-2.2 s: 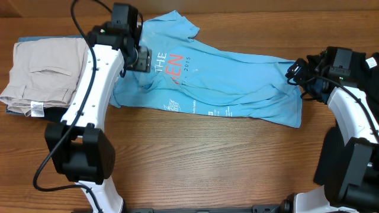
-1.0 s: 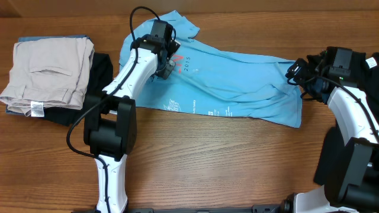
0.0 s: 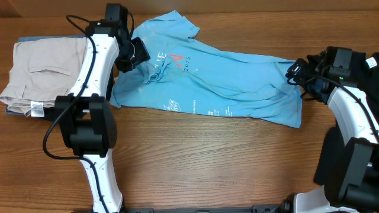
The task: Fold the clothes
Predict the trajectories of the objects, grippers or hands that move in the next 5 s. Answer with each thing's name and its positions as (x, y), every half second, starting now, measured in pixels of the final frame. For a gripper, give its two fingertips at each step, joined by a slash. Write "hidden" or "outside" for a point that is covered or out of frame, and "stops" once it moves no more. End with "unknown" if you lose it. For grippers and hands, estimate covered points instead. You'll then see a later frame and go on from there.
robot's left gripper: (135, 67)/(148, 59) (139, 74)/(146, 68) (139, 61)/(139, 61) (132, 53)/(139, 47) (148, 57)/(164, 65) (151, 65)/(165, 71) (153, 65)/(163, 70) (153, 62)/(164, 69) (146, 66)/(152, 70) (145, 45)/(158, 52) (145, 68)/(147, 69)

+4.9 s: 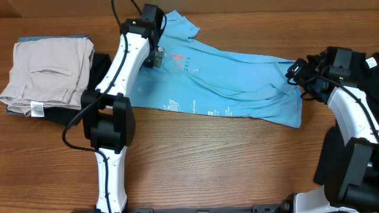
robot's left gripper: (144, 61)/(147, 61) (138, 64)/(139, 64) (141, 65)/(142, 65) (125, 39)/(129, 37) (122, 49)/(133, 45) (122, 50)/(133, 45) (120, 49)/(132, 45) (89, 76)/(117, 64) (113, 106)/(135, 98) (117, 106)/(141, 99) (118, 106)/(133, 101)
robot's right gripper: (289, 70)/(310, 86) (289, 70)/(310, 86) (288, 70)/(310, 86) (284, 86)/(295, 93) (287, 88)/(295, 93) (290, 89)/(291, 89) (301, 73)/(307, 81) (311, 73)/(331, 94) (297, 106)/(316, 125) (291, 117)/(306, 129) (296, 121)/(296, 121)

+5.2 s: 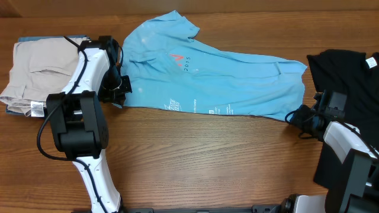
light blue T-shirt: (204, 78) (204, 78) (205, 78) (206, 78) (209, 79) (213, 80) stops
black garment: (354, 123) (354, 123) (354, 123) (354, 123) (354, 123) (354, 123) (354, 123) (355, 127) (356, 133) stops
robot's left gripper: (121, 104)/(123, 104) (112, 100)/(124, 98) (108, 108)/(122, 106) (112, 103)/(112, 103) (119, 99)/(120, 99) (110, 98)/(133, 105) (140, 11)/(167, 12) (145, 36)/(169, 38) (138, 38)/(165, 40) (138, 33)/(165, 35) (138, 36)/(165, 38)
robot's right gripper: (297, 118)/(297, 118) (297, 118)/(297, 118) (298, 116)/(298, 116) (304, 113)/(304, 113) (319, 116)/(320, 116) (318, 100)/(340, 115) (310, 59)/(325, 67) (310, 59)/(320, 65) (366, 63)/(377, 74) (313, 44)/(329, 48) (305, 66)/(319, 65)

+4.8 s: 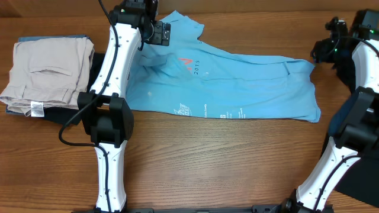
robot's left gripper: (138, 35)/(165, 37) (138, 36)/(165, 38) (147, 21)/(168, 22) (145, 35)/(160, 36) (145, 22)/(163, 27) (149, 18)/(165, 25) (155, 25)/(166, 30) (155, 14)/(162, 17) (157, 23)/(168, 28) (160, 14)/(161, 14) (152, 27)/(152, 27)
robot's right gripper: (311, 55)/(326, 55) (304, 66)/(316, 65) (310, 66)/(310, 65) (309, 67)/(309, 67) (309, 66)/(309, 66) (309, 66)/(309, 66) (309, 66)/(309, 66) (307, 60)/(307, 60) (305, 59)/(305, 59) (302, 56)/(303, 56) (299, 53)/(299, 53)

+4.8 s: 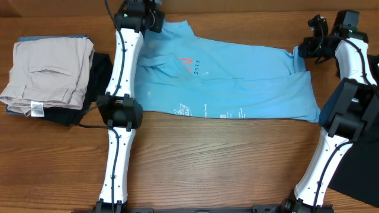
light blue T-shirt: (213, 78) (216, 82) (218, 87) (216, 91) (213, 95) (212, 96) (212, 96) (212, 96) (212, 96) (217, 95) (224, 94)
robot's left gripper: (155, 18)/(155, 18) (145, 35)/(145, 35) (133, 42)/(133, 42) (130, 68)/(130, 68) (126, 101)/(126, 101) (124, 108)/(130, 106) (141, 67)/(141, 67) (144, 84)/(144, 84) (140, 67)/(140, 67) (134, 70)/(148, 67) (135, 70)/(147, 67)
robot's right gripper: (300, 49)/(300, 49) (311, 54)/(311, 54) (324, 70)/(324, 70) (324, 83)/(324, 83) (321, 112)/(321, 112) (313, 119)/(318, 122) (310, 74)/(310, 74) (297, 88)/(297, 88) (315, 77)/(320, 79) (305, 99)/(323, 109) (322, 96)/(322, 96)

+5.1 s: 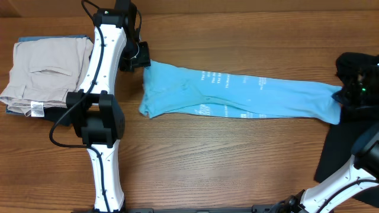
light blue T-shirt: (234, 95) (230, 92) (212, 93) stops
robot's left gripper: (135, 70)/(148, 67) (125, 72)/(142, 68) (124, 72)/(143, 67) (124, 72)/(144, 67) (123, 73)/(144, 67) (123, 73)/(144, 68) (123, 73)/(144, 68) (121, 73)/(145, 67) stops
robot's right gripper: (334, 96)/(334, 96) (295, 70)/(295, 70) (226, 74)/(226, 74) (206, 77)/(223, 79) (214, 83)/(215, 83) (219, 69)/(227, 69) (213, 75)/(223, 75) (215, 103)/(215, 103) (201, 94)/(216, 94) (185, 76)/(210, 76) (195, 85)/(208, 85)

